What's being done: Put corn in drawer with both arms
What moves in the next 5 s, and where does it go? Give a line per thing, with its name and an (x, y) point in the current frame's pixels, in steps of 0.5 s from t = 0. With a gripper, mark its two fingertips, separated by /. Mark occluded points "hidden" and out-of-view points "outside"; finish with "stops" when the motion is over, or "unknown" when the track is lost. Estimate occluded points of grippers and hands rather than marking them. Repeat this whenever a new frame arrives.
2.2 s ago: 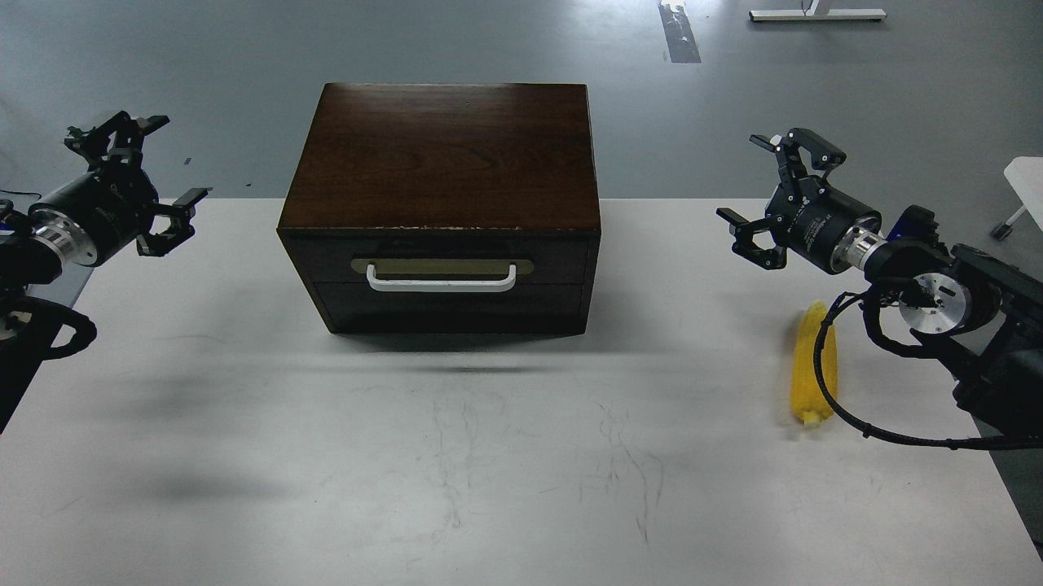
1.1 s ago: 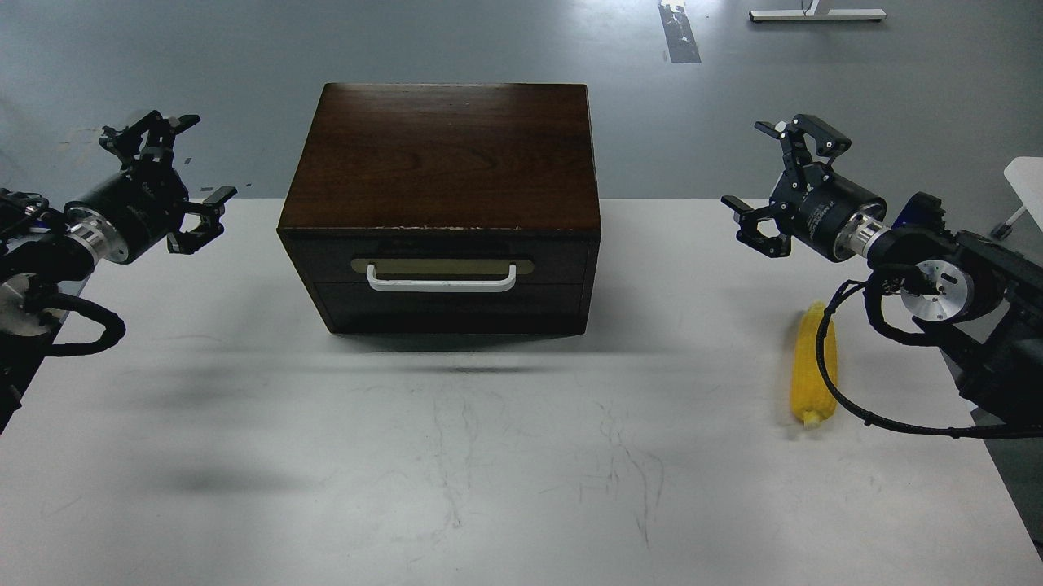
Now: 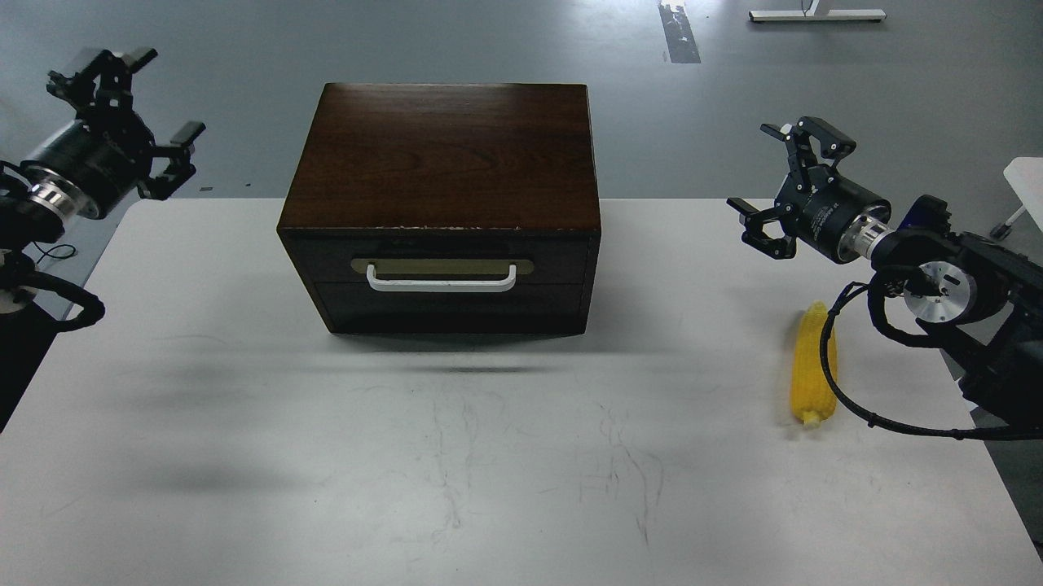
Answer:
robot's left gripper: (140, 49)/(191, 118) outside/(173, 8) (306, 22)/outside (469, 277)/(443, 192) (490, 342)/(474, 265) (494, 334)/(478, 261) (498, 331)/(478, 262) (477, 320)/(451, 256) (477, 333)/(451, 270) (471, 334)/(444, 271) (467, 349)/(443, 284)
robot's right gripper: (767, 129)/(735, 197) (776, 128)/(743, 196) (787, 130)/(754, 198) (794, 139)/(760, 207) (797, 147)/(764, 214) (802, 149)/(768, 216) stops

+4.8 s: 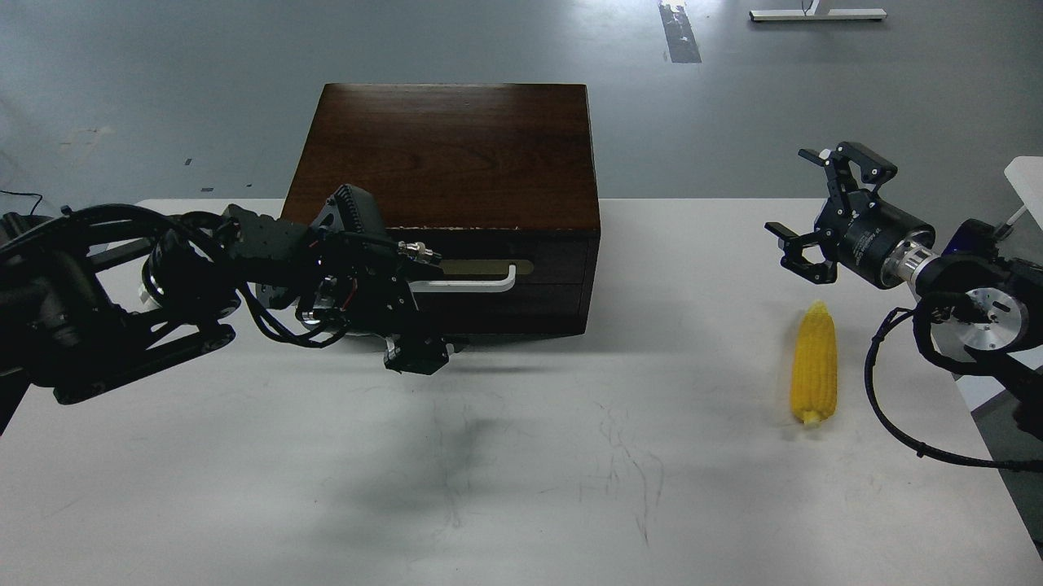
wooden drawer with white handle: (440, 259) (440, 267) (440, 270) (440, 277) (438, 289) (437, 300) (435, 308) stops
robot's left gripper: (464, 344)/(439, 281) (478, 375)/(459, 306) (477, 386)/(458, 317) (473, 398)/(456, 329) (470, 427)/(455, 354) (460, 447)/(447, 371) (454, 460)/(443, 383) stops
robot's right gripper: (806, 155)/(773, 221) (807, 158)/(774, 224) (808, 160)/(774, 226) (812, 161)/(779, 227) (812, 161)/(779, 227) (814, 165)/(781, 231) (817, 165)/(784, 231) (820, 167)/(786, 233) stops

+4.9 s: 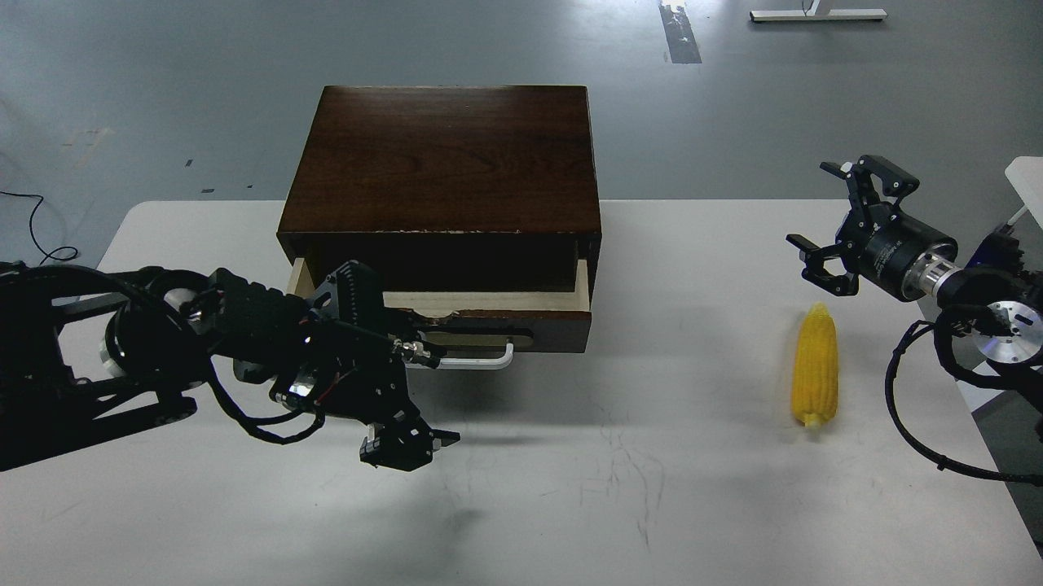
robot's left gripper: (457, 464)/(446, 386) (458, 474)/(451, 394) (458, 472)/(452, 392) (460, 458)/(456, 376) (461, 450)/(458, 366) (507, 370)/(495, 277) outside (145, 34)/(173, 111) (136, 74)/(163, 146) (114, 62)/(144, 135) (118, 59)/(147, 132)
robot's right gripper: (827, 168)/(794, 233) (827, 172)/(794, 237) (828, 171)/(795, 237) (827, 175)/(795, 240) (827, 176)/(794, 241) (826, 178)/(794, 243) (837, 159)/(805, 227) (865, 180)/(884, 236) (898, 304)/(961, 322) (818, 341)/(873, 355) (792, 349)/(835, 360)

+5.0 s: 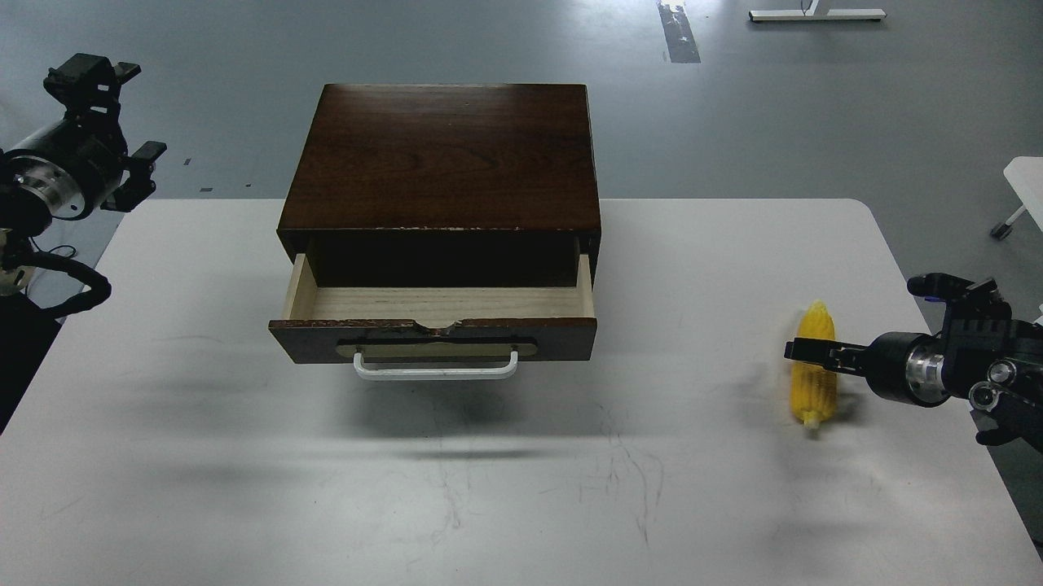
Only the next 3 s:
yellow corn cob: (813, 365) (795, 319) (719, 158) (541, 173) (472, 248) (466, 266) (461, 278)
robot's left gripper: (118, 59)/(148, 132) (134, 64)/(162, 137) (149, 69)/(176, 141) (136, 63)/(164, 135) (92, 47)/(124, 122) (71, 39)/(106, 114) (54, 32)/(90, 109)
robot's right gripper: (792, 349)/(835, 361) (779, 334)/(782, 335) (692, 130)/(694, 129) (533, 202)/(534, 198) (478, 269)/(479, 260) (471, 295)/(480, 217) (452, 286)/(465, 208)

